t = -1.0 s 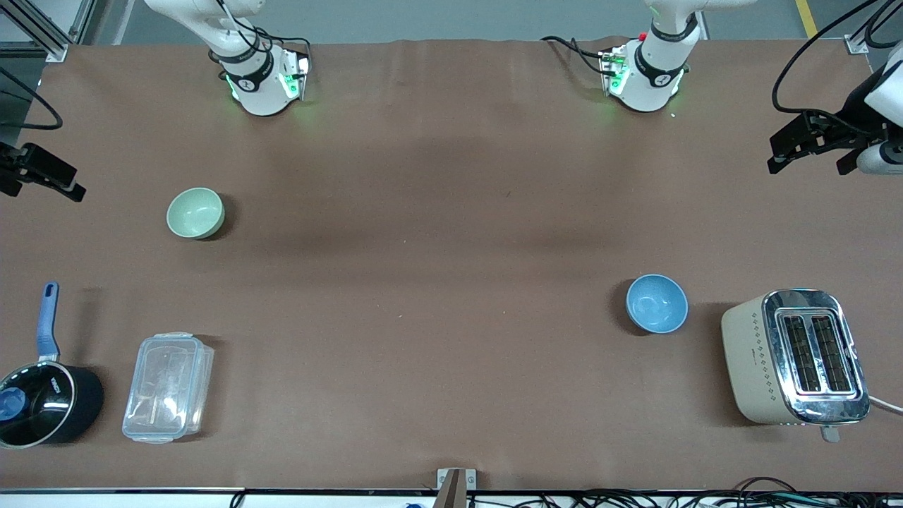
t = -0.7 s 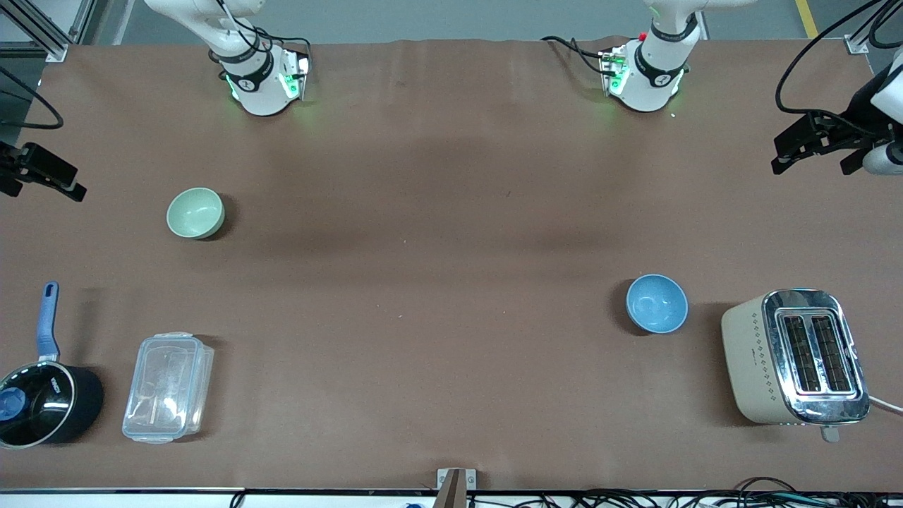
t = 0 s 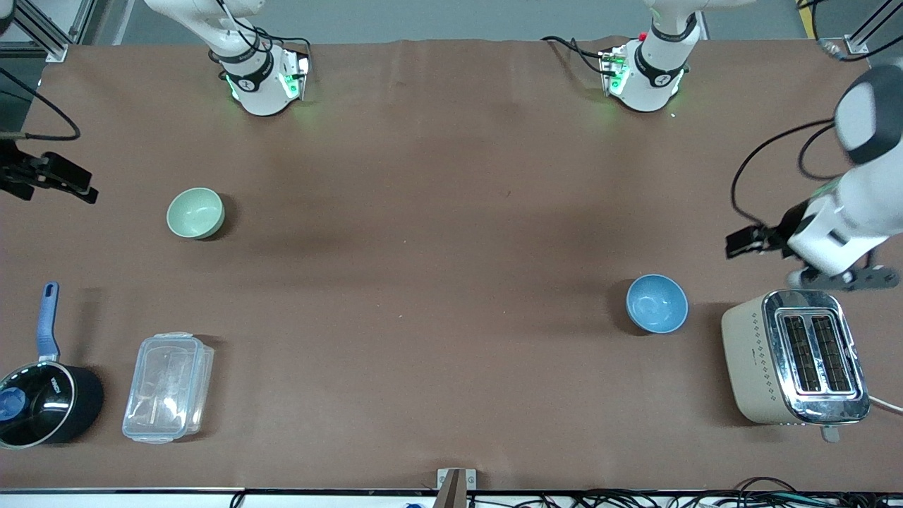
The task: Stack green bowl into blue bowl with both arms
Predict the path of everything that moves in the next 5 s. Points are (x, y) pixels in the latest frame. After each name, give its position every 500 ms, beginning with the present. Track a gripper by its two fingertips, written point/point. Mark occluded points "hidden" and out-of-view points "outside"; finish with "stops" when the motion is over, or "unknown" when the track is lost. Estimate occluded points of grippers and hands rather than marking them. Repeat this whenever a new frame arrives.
green bowl: (195, 213) (195, 213) (195, 213) (195, 213) (195, 213) (195, 213) (196, 212) (168, 205) (143, 200) (175, 206) (270, 218)
blue bowl: (656, 303) (656, 303) (656, 303) (655, 303) (654, 303) (638, 300) (551, 290) (452, 258) (419, 236) stops
robot's left gripper: (732, 251)/(784, 250) (682, 292)/(724, 292) (667, 300)/(700, 299) (669, 299)/(692, 299) (675, 299)/(681, 299) (670, 300)/(672, 300) (578, 290)/(580, 290) (469, 254)/(471, 253) (441, 232)/(444, 231) (428, 243)/(452, 240) (557, 272)/(610, 267)
robot's right gripper: (32, 195)/(92, 198) (39, 200)/(91, 201) (104, 194)/(145, 197) (144, 202)/(178, 206) (166, 206)/(197, 210) (168, 207)/(195, 210) (175, 211)/(178, 211) (144, 203)/(146, 203) (100, 200)/(102, 200) (144, 212)/(146, 212) (240, 224)/(242, 224)

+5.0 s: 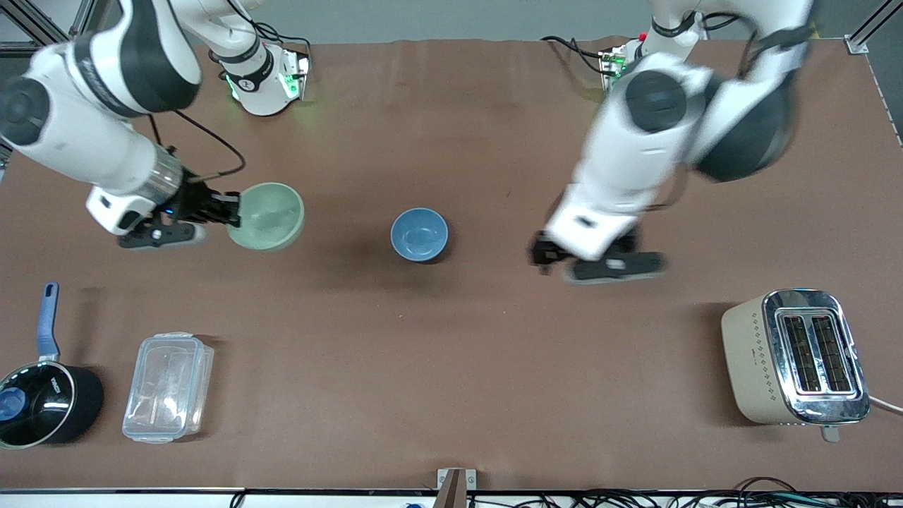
green bowl: (265, 217) (359, 226) (391, 229) (408, 231) (413, 231) stops
robot's left gripper: (546, 270)/(597, 265) (718, 246)/(780, 236) (755, 218)/(819, 213) (777, 191)/(839, 186) (751, 188)/(814, 186) (748, 187)/(810, 186) (743, 193)/(805, 192) (738, 202)/(798, 202) (737, 198)/(798, 198) (746, 183)/(807, 181) (749, 182)/(810, 181)
robot's right gripper: (235, 223)/(238, 222) (332, 231)/(334, 231) (364, 237)/(366, 237) (381, 236)/(383, 235) (385, 235)/(387, 234) (391, 235)/(393, 235) (391, 236)/(397, 235) (370, 237)/(402, 232) (284, 248)/(327, 244) (178, 254)/(225, 255) (34, 228)/(93, 232)

